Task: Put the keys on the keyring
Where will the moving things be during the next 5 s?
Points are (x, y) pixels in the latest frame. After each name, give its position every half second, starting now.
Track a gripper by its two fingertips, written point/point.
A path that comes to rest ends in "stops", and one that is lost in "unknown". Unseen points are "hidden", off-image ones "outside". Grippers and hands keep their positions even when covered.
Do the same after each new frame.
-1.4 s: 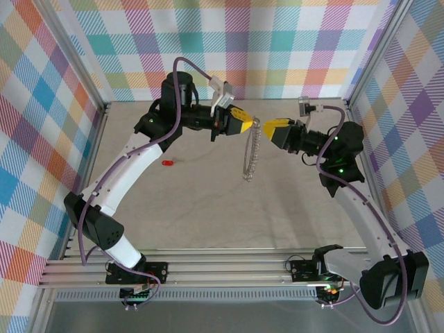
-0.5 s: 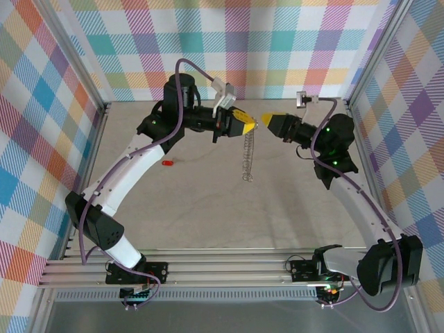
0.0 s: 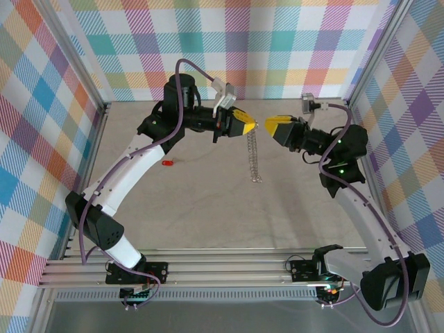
large metal keyring: (253, 151) (252, 151) (251, 151) (248, 152) (248, 144) (253, 128) stops
robot's left gripper: (254, 125)/(254, 125) (254, 125)/(254, 125) (254, 125)/(254, 125) (253, 120)/(253, 121) (235, 103)/(242, 109) (240, 101)/(243, 103) (244, 100)/(246, 101) (248, 99)/(250, 101) (249, 98)/(252, 101) (251, 97)/(253, 99) (253, 97)/(255, 98)
robot's right gripper: (266, 124)/(266, 121) (259, 126)/(259, 123) (257, 126)/(257, 124) (256, 124)/(256, 124) (257, 118)/(257, 117) (258, 102)/(258, 102) (259, 96)/(259, 96) stops

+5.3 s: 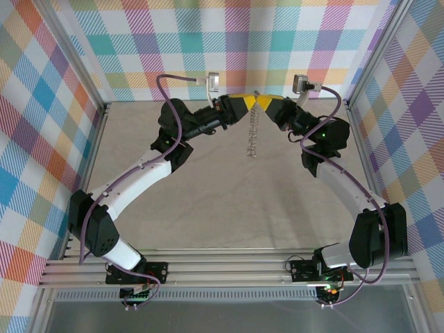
large metal keyring: (254, 124) (253, 125) (234, 121) (211, 116) (187, 112) (172, 105) (156, 99) (162, 101) (162, 102) (182, 109) (230, 133)
key with red tag: hidden hidden hidden hidden (171, 162) (171, 162) (171, 162) hidden (187, 173) (230, 188) (250, 196)
robot's left gripper: (254, 98)/(255, 99) (255, 98)/(255, 98) (247, 106)/(247, 106) (202, 92)/(202, 92) (174, 85)/(174, 85) (155, 80)/(155, 80) (150, 75)/(150, 75) (150, 74)/(150, 74) (151, 74)/(151, 74) (174, 84)/(175, 84) (221, 106)/(222, 106)
robot's right gripper: (259, 98)/(259, 98) (259, 98)/(259, 98) (262, 108)/(260, 105) (232, 144)/(238, 144) (195, 157)/(205, 156) (177, 158)/(187, 155) (166, 155)/(175, 152) (164, 161)/(170, 159) (188, 172)/(193, 170) (232, 186)/(238, 185) (262, 185)/(270, 185)

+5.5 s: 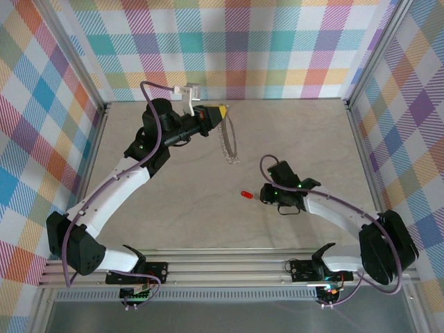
key with red tag: (250, 196) (250, 196) (250, 196) (250, 196) (255, 197) (261, 199) (263, 200) (264, 200) (262, 200) stops
robot's right gripper: (263, 196)/(269, 197) (253, 193)/(261, 196) (249, 190)/(257, 192) (250, 193)/(257, 194) (254, 193)/(255, 193) (253, 192)/(257, 192) (251, 194)/(257, 193) (252, 196)/(257, 195) (255, 195)/(258, 194) stops

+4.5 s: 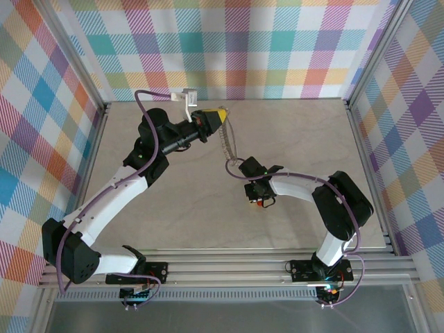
large metal keyring: (228, 136) (228, 136) (228, 137) (229, 137) (232, 136) (248, 130) (239, 121) (227, 121) (244, 133) (250, 143) (256, 144)
key with red tag: (259, 200) (259, 201) (259, 201) (259, 201) (259, 201) hidden hidden (268, 181) (272, 154) (277, 128) (276, 127)
robot's left gripper: (225, 112)/(225, 112) (225, 112)/(225, 112) (226, 113)/(226, 113) (226, 113)/(227, 113) (226, 113)/(227, 113) (227, 107)/(227, 107) (229, 102)/(230, 102) (229, 103)/(229, 103) (235, 109)/(235, 109) (251, 116)/(251, 116) (260, 121)/(260, 121)
robot's right gripper: (254, 195)/(259, 194) (256, 194)/(259, 193) (257, 193)/(259, 193) (257, 193)/(259, 193) (258, 191)/(259, 191) (272, 164)/(272, 164) (273, 173)/(273, 173) (271, 181)/(272, 181) (281, 148)/(281, 148) (278, 120)/(278, 120) (283, 119)/(283, 119)

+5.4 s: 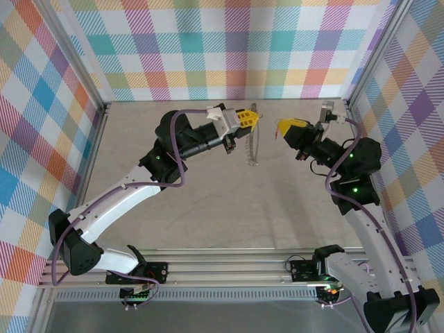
large metal keyring: (253, 135) (257, 139) (261, 146) (253, 135) (257, 138) (258, 139) (255, 137) (257, 134) (255, 132) (253, 130) (248, 127)
key with red tag: (277, 130) (273, 126) (263, 125) (263, 125) (262, 124) (263, 124) (264, 125) (262, 121) (259, 120) (256, 119) (254, 116)
robot's left gripper: (257, 117)/(258, 117) (257, 116)/(257, 117) (258, 115)/(258, 116) (259, 116)/(259, 116) (259, 115)/(259, 116) (259, 115)/(259, 115) (259, 114)/(259, 114) (258, 108)/(258, 109) (255, 105)/(255, 105) (252, 102)/(252, 102) (251, 99)/(251, 99)
robot's right gripper: (281, 122)/(281, 121) (276, 118)/(276, 118) (267, 118)/(267, 118) (265, 116)/(265, 116) (265, 115)/(265, 115) (267, 116)/(268, 116) (267, 116)/(267, 116) (266, 113)/(266, 113) (267, 111)/(267, 111) (261, 111)/(261, 111) (256, 116)/(257, 116)

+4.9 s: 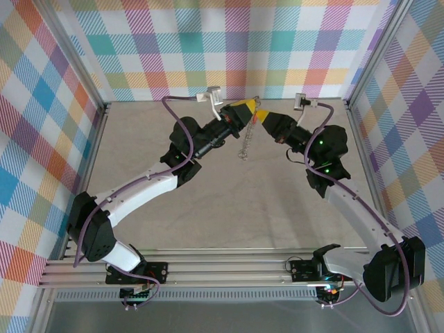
large metal keyring: (250, 128) (241, 123) (245, 128) (245, 128) (243, 131) (244, 130) (245, 129) stops
robot's left gripper: (252, 100)/(252, 100) (245, 98)/(245, 98) (243, 100)/(243, 100) (246, 103)/(246, 103) (247, 104)/(247, 104) (247, 104)/(247, 104) (245, 107)/(246, 106) (227, 90)/(233, 92) (239, 98)/(242, 100) stops
robot's right gripper: (257, 113)/(258, 113) (275, 120)/(278, 119) (265, 109)/(267, 110) (260, 105)/(262, 105) (254, 106)/(255, 107) (251, 108)/(251, 108) (251, 111)/(251, 111) (254, 105)/(254, 105) (250, 107)/(250, 107) stops

